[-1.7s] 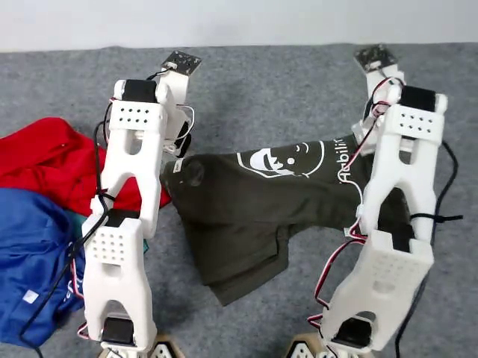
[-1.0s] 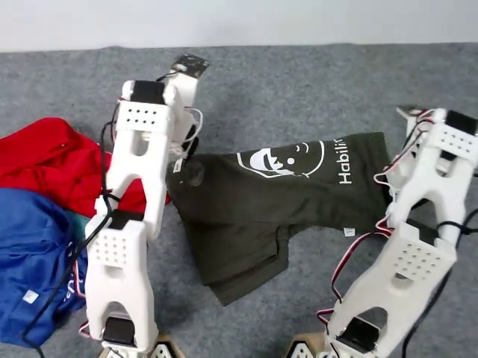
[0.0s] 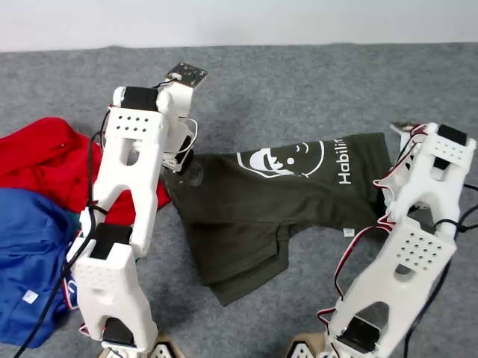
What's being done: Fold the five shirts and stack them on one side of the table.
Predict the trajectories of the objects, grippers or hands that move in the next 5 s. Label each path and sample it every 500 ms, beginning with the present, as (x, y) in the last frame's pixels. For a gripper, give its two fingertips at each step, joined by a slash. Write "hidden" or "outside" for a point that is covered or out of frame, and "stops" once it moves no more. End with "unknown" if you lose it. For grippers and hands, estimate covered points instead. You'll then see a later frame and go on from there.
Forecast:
dark green printed T-shirt: (275, 203) (275, 203) (275, 203) (276, 203) (276, 204) (274, 203) (270, 202) (267, 202) stops
left gripper: (179, 174)/(173, 171) (179, 174)/(173, 171) (179, 174)/(173, 171) (179, 174)/(173, 171) (179, 174)/(173, 171) (179, 174)/(173, 171) (179, 174)/(173, 171) (179, 174)/(173, 171) (179, 174)/(173, 171) (184, 195)/(173, 185) (189, 229)/(173, 209)
right gripper: (383, 207)/(398, 210) (382, 197)/(396, 198) (381, 187)/(393, 187) (397, 191)/(410, 193) (401, 211)/(415, 215) (393, 214)/(406, 218) (387, 203)/(398, 205) (380, 192)/(390, 191) (370, 176)/(378, 174) (367, 167)/(375, 165) (375, 172)/(383, 170)

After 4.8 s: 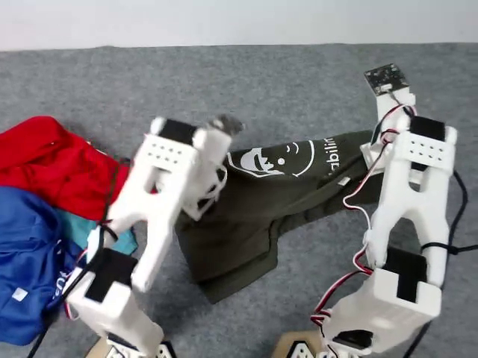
left gripper: (191, 226)/(174, 207) (186, 234)/(170, 213) (181, 242)/(167, 218) (178, 252)/(164, 225) (181, 266)/(167, 236) (183, 261)/(168, 234) (184, 252)/(169, 229) (184, 245)/(173, 229) (186, 240)/(178, 230) (185, 243)/(175, 229) (183, 249)/(170, 230)

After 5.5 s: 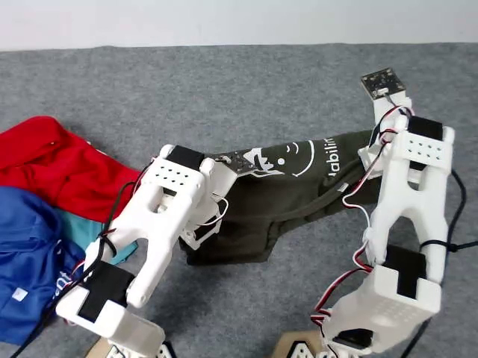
dark green printed T-shirt: (265, 195) (265, 195) (265, 195) (266, 194) (267, 193) (267, 192) (269, 158) (295, 128) (291, 153) (293, 174) (295, 189)
left gripper: (183, 250)/(170, 230) (181, 246)/(174, 236) (183, 251)/(172, 233) (192, 226)/(181, 212) (200, 202)/(190, 190) (209, 177)/(199, 169) (173, 30)/(149, 22) (114, 0)/(63, 0) (12, 6)/(0, 9) (74, 15)/(60, 14) (133, 27)/(119, 23)
right gripper: (373, 174)/(382, 172) (373, 174)/(382, 172) (373, 174)/(382, 172) (377, 168)/(386, 167) (381, 163)/(390, 161) (385, 157)/(394, 156) (420, 113)/(432, 111) outside outside outside (450, 151)/(460, 151)

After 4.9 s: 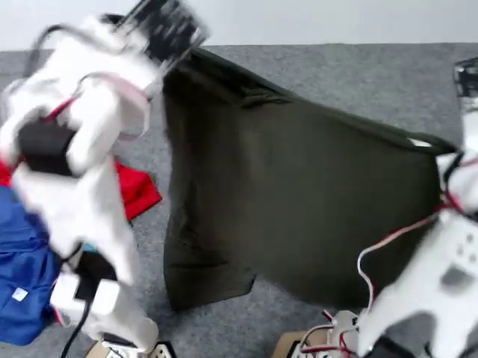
dark green printed T-shirt: (295, 190) (294, 185) (293, 181) (292, 186) (291, 196) (291, 209) (292, 213) (293, 216) stops
left gripper: (123, 22)/(108, 18) (170, 47)/(160, 43) (205, 71)/(200, 66) (198, 88)/(193, 84) (192, 128)/(189, 123) (187, 174)/(185, 167) (182, 212)/(180, 205) (176, 246)/(175, 240) (172, 259)/(170, 252) (169, 264)/(167, 257) (165, 269)/(164, 256)
right gripper: (454, 157)/(465, 157) (434, 126)/(443, 126) (417, 104)/(425, 103) (409, 117)/(417, 117) (399, 151)/(408, 151) (389, 189)/(397, 190) (399, 205)/(407, 207) (407, 219)/(414, 223) (407, 227)/(414, 231) (407, 227)/(414, 231) (408, 228)/(419, 233)

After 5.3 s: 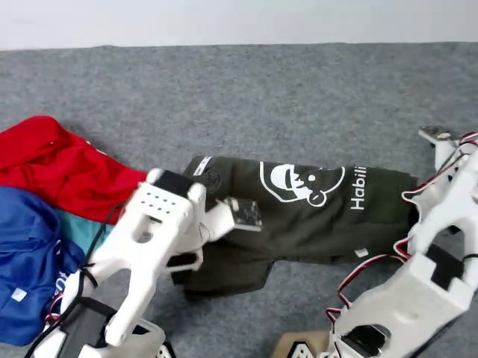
left gripper: (166, 267)/(164, 245) (161, 239)/(157, 229) (160, 230)/(155, 224) (161, 233)/(156, 227) (161, 236)/(157, 230) (161, 236)/(157, 230) (164, 233)/(160, 227) (179, 226)/(173, 218) (187, 251)/(178, 230) (191, 261)/(185, 241) (195, 271)/(192, 251)
right gripper: (409, 229)/(426, 236) (399, 224)/(415, 229) (376, 225)/(391, 230) (385, 233)/(397, 239) (394, 242)/(403, 248) (401, 240)/(410, 246) (408, 239)/(417, 245) (414, 241)/(422, 247) (418, 251)/(427, 256) (431, 265)/(439, 271) (443, 280)/(451, 285)

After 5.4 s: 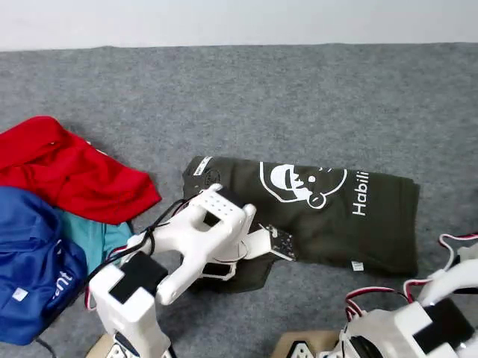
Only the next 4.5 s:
dark green printed T-shirt: (295, 221) (297, 218) (299, 215) (301, 213) stops
left gripper: (199, 279)/(197, 260) (206, 253)/(205, 238) (214, 227)/(212, 216) (219, 201)/(218, 195) (217, 183)/(216, 175) (223, 180)/(220, 169) (248, 190)/(241, 177) (272, 220)/(269, 213) (278, 215)/(273, 207) (238, 174)/(231, 166)

